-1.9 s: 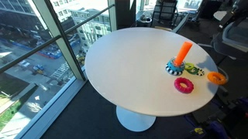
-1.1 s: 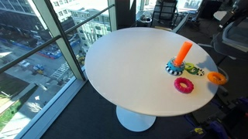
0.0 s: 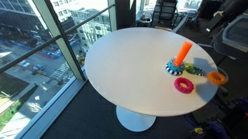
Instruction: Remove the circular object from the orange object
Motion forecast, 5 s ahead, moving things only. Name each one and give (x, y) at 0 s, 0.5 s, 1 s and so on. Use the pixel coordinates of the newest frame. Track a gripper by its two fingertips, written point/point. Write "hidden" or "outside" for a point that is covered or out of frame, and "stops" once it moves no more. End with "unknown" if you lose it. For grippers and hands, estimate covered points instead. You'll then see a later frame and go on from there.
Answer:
gripper: (217, 32)/(205, 36) (208, 39)/(200, 43) (201, 47)/(195, 52) (197, 51)/(189, 58) (194, 56)/(186, 63) (192, 57)/(184, 64) (192, 59)/(183, 65) (189, 60)/(180, 66) (187, 59)/(177, 65) (186, 59)/(177, 64) (189, 61)/(179, 66)

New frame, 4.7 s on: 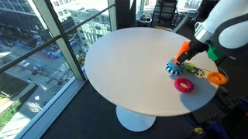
clear plastic ring: (178, 63) (178, 63) (178, 63) (178, 63) (178, 63) (178, 63) (178, 62) (178, 61) (178, 58) (181, 49) (183, 38)
gripper: (187, 60)/(177, 65) (190, 62)/(179, 67) (190, 63)/(179, 68) (189, 63)/(178, 67) (189, 64)/(178, 68) (186, 63)/(176, 68) (185, 63)/(174, 67) (183, 62)/(174, 66) (184, 60)/(174, 64) (186, 51)/(176, 55) (189, 40)/(179, 43)

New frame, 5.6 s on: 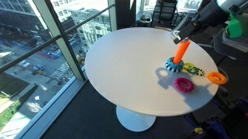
clear plastic ring: (179, 37) (179, 48) (178, 59) (177, 69) (176, 73) (176, 76) (176, 78) stops
gripper: (185, 40)/(175, 43) (184, 53)/(175, 58) (186, 64)/(177, 68) (186, 70)/(178, 75) (183, 72)/(176, 79) (183, 74)/(176, 81) (183, 75)/(177, 83) (184, 76)/(177, 84) (187, 72)/(180, 80) (193, 60)/(184, 67) (204, 49)/(194, 56)

